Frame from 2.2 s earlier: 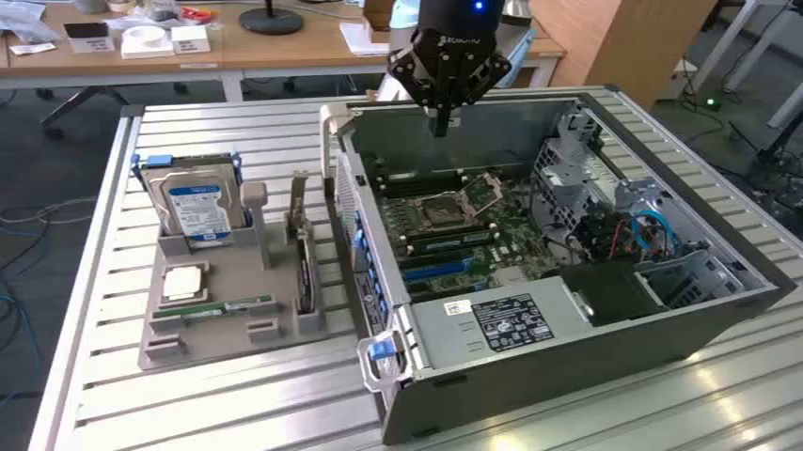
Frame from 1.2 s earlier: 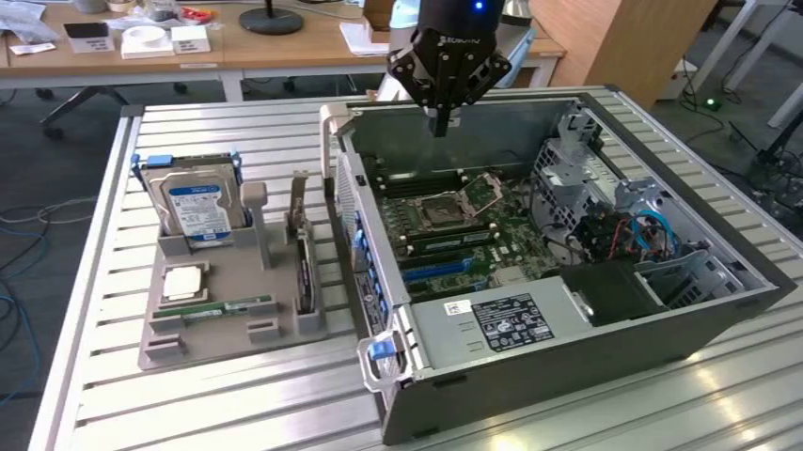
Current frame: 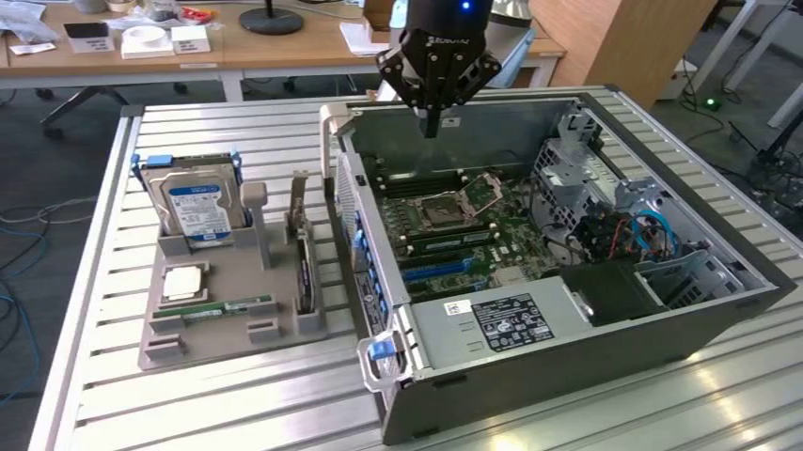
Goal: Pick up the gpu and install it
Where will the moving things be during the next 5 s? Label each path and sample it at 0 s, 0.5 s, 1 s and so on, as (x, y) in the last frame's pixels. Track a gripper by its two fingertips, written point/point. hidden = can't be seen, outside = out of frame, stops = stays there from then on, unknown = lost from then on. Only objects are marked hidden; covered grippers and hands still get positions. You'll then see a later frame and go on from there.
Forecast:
gripper: (426, 135)/(425, 135) (419, 135)/(419, 135) (412, 136)/(412, 136) (406, 136)/(405, 136) (399, 137)/(398, 137) (392, 138)/(391, 138) (384, 139)/(383, 139) (377, 140)/(376, 140) (368, 141)/(368, 141) (359, 142)/(359, 142) (350, 143)/(350, 143)

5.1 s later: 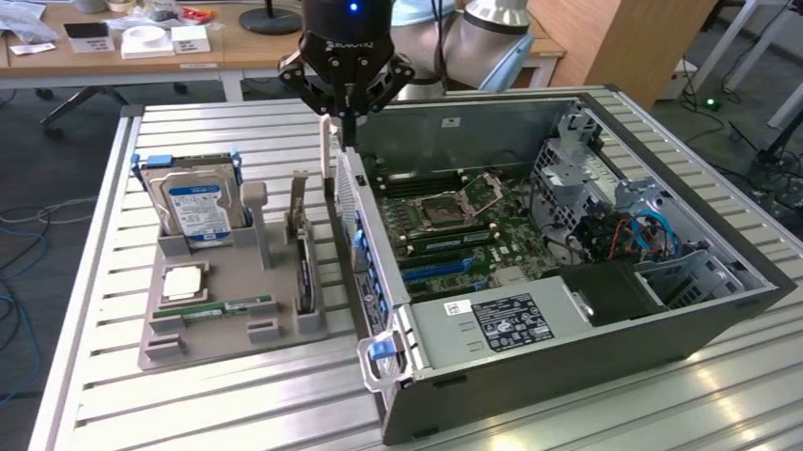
gripper: (349, 143)/(348, 143) (340, 144)/(340, 144) (333, 145)/(332, 145) (327, 146)/(326, 146) (317, 147)/(316, 147) (309, 148)/(308, 148) (305, 148)/(305, 148) stops

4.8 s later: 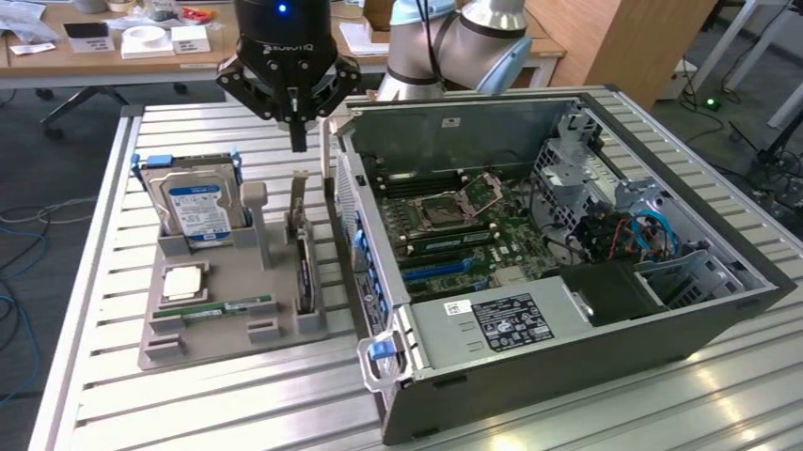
gripper: (300, 149)/(299, 149) (300, 150)/(299, 150) (300, 154)/(300, 154) (300, 160)/(300, 160) (300, 167)/(300, 167) (300, 172)/(300, 173) (300, 178)/(300, 178) (300, 179)/(300, 179) (297, 180)/(296, 180) stops

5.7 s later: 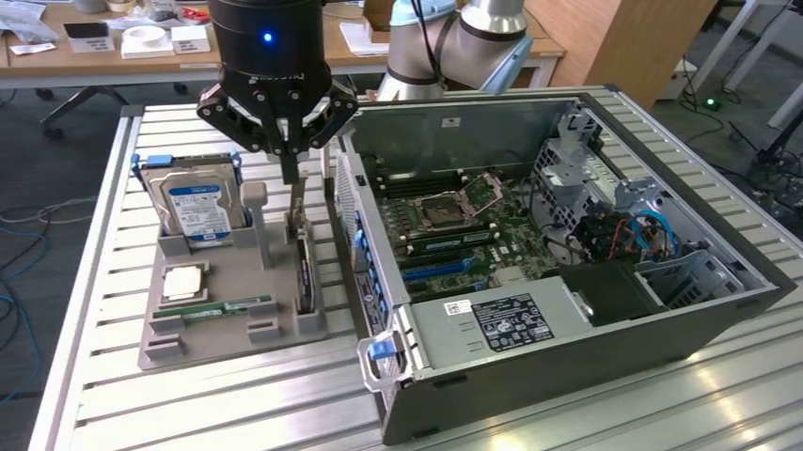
gripper: (292, 181)/(292, 181) (296, 181)/(289, 181) (306, 180)/(279, 182) (306, 180)/(279, 182) (306, 180)/(279, 182) (306, 184)/(279, 186) (306, 188)/(280, 190) (306, 190)/(280, 191) (306, 190)/(280, 192) (307, 193)/(281, 195) (307, 197)/(281, 199)

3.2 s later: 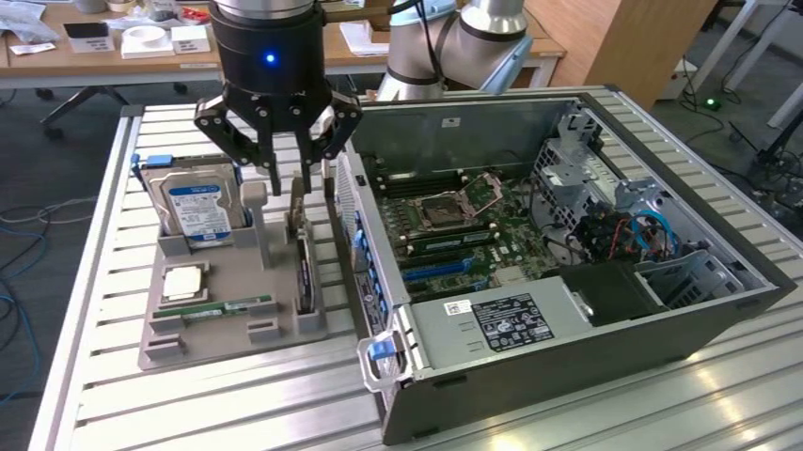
gripper: (306, 190)/(280, 191) (306, 190)/(280, 192) (307, 191)/(280, 193) (307, 195)/(281, 197) (307, 198)/(281, 200) (307, 201)/(282, 203) (308, 204)/(282, 206) (308, 208)/(283, 210) (308, 211)/(283, 213) (308, 214)/(284, 216) (309, 217)/(284, 219)

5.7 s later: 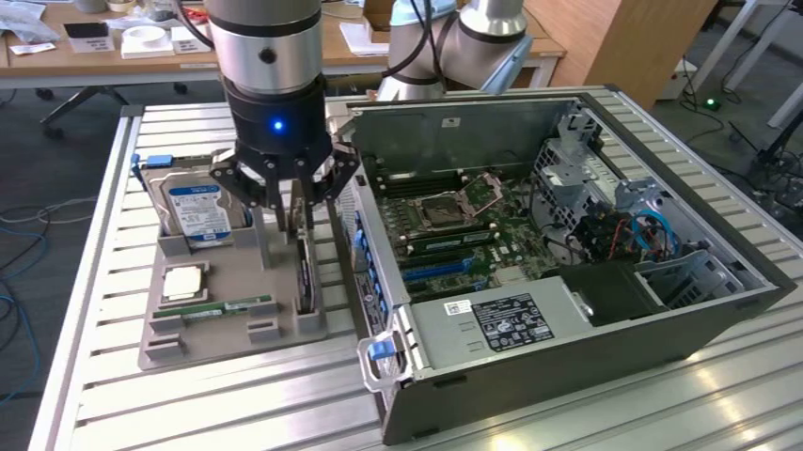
gripper: (309, 222)/(285, 224) (310, 226)/(286, 228) (310, 230)/(286, 232) (310, 233)/(287, 235) (310, 233)/(287, 235) (313, 232)/(284, 235) (313, 234)/(284, 237) (314, 239)/(285, 241) (314, 244)/(285, 246) stops

